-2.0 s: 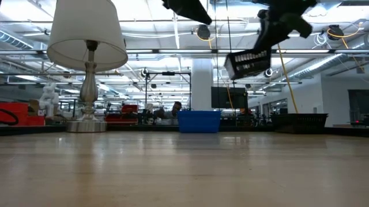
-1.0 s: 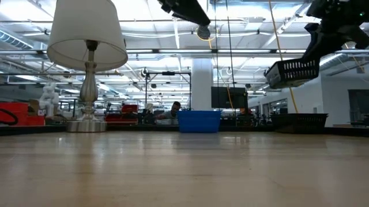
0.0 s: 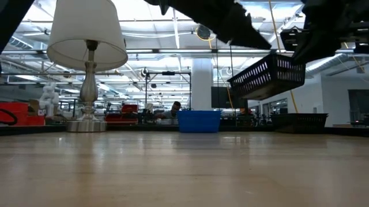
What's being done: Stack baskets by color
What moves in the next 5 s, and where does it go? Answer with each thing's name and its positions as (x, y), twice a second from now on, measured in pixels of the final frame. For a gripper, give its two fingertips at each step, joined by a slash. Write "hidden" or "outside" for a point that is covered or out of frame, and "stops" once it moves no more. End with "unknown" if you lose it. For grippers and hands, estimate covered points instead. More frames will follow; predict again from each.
black slotted plastic basket: (268, 78) (265, 80) (263, 82) (247, 90) (236, 96) (235, 97) (240, 96) (253, 96) (267, 93) (281, 83) (289, 86)
robot's left gripper: (265, 43)/(269, 46) (251, 71)/(251, 75) (256, 72)/(255, 73) (249, 78)/(249, 78) (237, 89)/(237, 89) (232, 91)/(232, 92) (234, 88)/(233, 90) (234, 79)/(232, 87) (209, 61)/(211, 67) (204, 79)/(209, 83) (219, 69)/(226, 72)
robot's right gripper: (289, 70)/(289, 70) (289, 70)/(288, 70) (288, 71)/(288, 71) (278, 69)/(269, 68) (271, 73)/(261, 71) (265, 95)/(256, 92) (261, 95)/(260, 95) (263, 95)/(263, 95) (276, 81)/(276, 81) (290, 74)/(290, 74) (296, 77)/(296, 77)

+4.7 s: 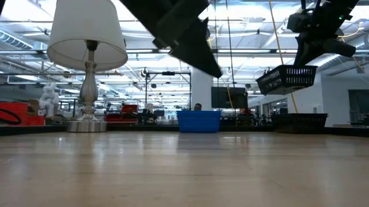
black slotted plastic basket: (287, 80) (291, 90) (296, 98) (297, 99) (296, 101) (296, 103) (296, 105) (297, 109) (298, 115) (299, 121) (299, 121)
robot's left gripper: (214, 74)/(220, 77) (219, 69)/(226, 72) (219, 69)/(226, 72) (220, 69)/(226, 71) (220, 69)/(226, 71) (220, 68)/(227, 70) (220, 68)/(227, 70) (220, 68)/(227, 70) (220, 68)/(227, 70) (220, 68)/(227, 70) (223, 65)/(230, 67)
robot's right gripper: (293, 73)/(293, 73) (298, 85)/(298, 85) (300, 92)/(300, 92) (301, 94)/(301, 94) (300, 95)/(300, 95) (300, 98)/(300, 98) (300, 98)/(300, 98) (301, 102)/(301, 101) (303, 106)/(301, 103) (304, 105)/(302, 102) (285, 83)/(285, 80)

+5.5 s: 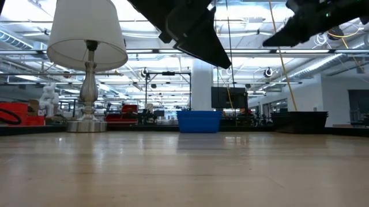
robot's left gripper: (222, 64)/(229, 66) (219, 61)/(227, 63) (188, 58)/(195, 58) (151, 47)/(152, 44) (120, 40)/(119, 40) (98, 35)/(97, 35) (103, 43)/(102, 43) stops
robot's right gripper: (263, 49)/(262, 50) (269, 43)/(269, 43) (277, 54)/(277, 54) (282, 59)/(282, 59) (282, 64)/(282, 64) (283, 65)/(283, 65) (287, 58)/(287, 58) (294, 48)/(294, 48) (298, 46)/(298, 46) (296, 61)/(296, 61) (296, 61)/(296, 61)

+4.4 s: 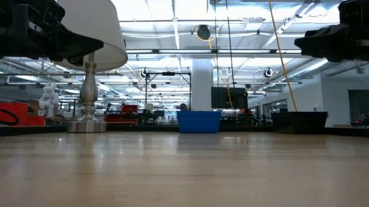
robot's left gripper: (103, 43)/(102, 43) (103, 42)/(102, 42) (95, 35)/(95, 35) (91, 37)/(91, 37) (92, 52)/(92, 52) (92, 52)/(91, 52) stops

